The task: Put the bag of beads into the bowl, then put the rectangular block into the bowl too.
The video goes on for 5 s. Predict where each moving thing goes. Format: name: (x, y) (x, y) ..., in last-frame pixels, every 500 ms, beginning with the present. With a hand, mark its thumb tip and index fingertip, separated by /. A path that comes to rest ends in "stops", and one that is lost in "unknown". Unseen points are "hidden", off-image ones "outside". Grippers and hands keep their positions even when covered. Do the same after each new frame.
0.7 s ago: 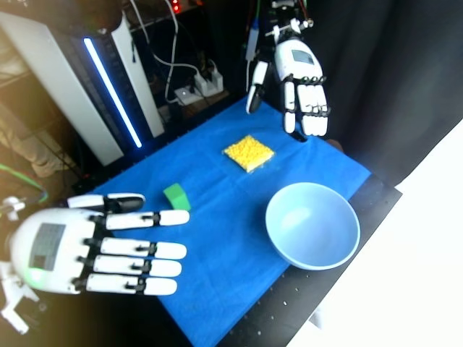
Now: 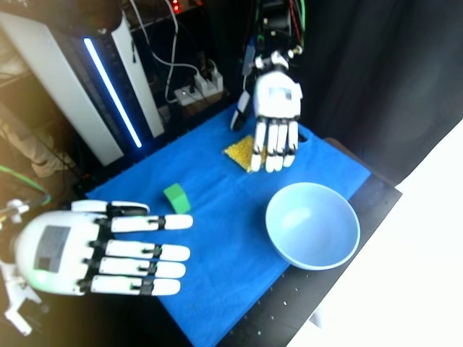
bag of yellow beads: (249, 153) (260, 137) (276, 120) (295, 169) (304, 233) stops
green rectangular block: (177, 199) (177, 199) (177, 199) (177, 199) (177, 199) hidden hidden hidden hidden hidden (198, 184)
left robot hand: (148, 210)/(192, 221) (149, 209)/(193, 220) (150, 208)/(194, 221) (156, 204)/(200, 213) (163, 197)/(207, 201) (152, 166)/(193, 158) (165, 176)/(205, 168) (175, 184)/(217, 177) (173, 192)/(209, 194) (172, 194)/(200, 199) (178, 186)/(204, 188)
right robot hand: (234, 129)/(255, 170) (252, 118)/(271, 146) (272, 107)/(291, 121) (285, 130)/(334, 154) (293, 164)/(372, 203) (259, 108)/(309, 113) (232, 97)/(269, 96) (234, 99)/(272, 98) (235, 102)/(272, 105) (235, 103)/(272, 107) (234, 104)/(271, 109)

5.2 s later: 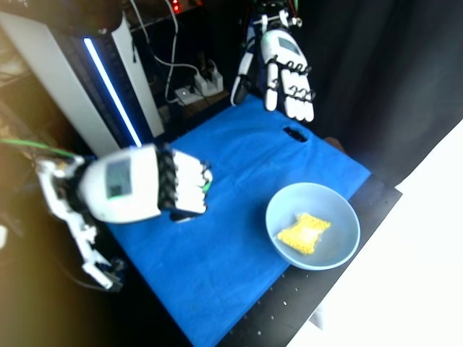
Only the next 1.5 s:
green rectangular block: (198, 184) hidden hidden (315, 254)
left robot hand: (183, 181)/(209, 179) (310, 166)/(343, 163) (375, 157)/(423, 168) (268, 165)/(352, 159)
right robot hand: (234, 105)/(270, 110) (231, 106)/(271, 113) (224, 109)/(262, 114) (224, 104)/(269, 106)

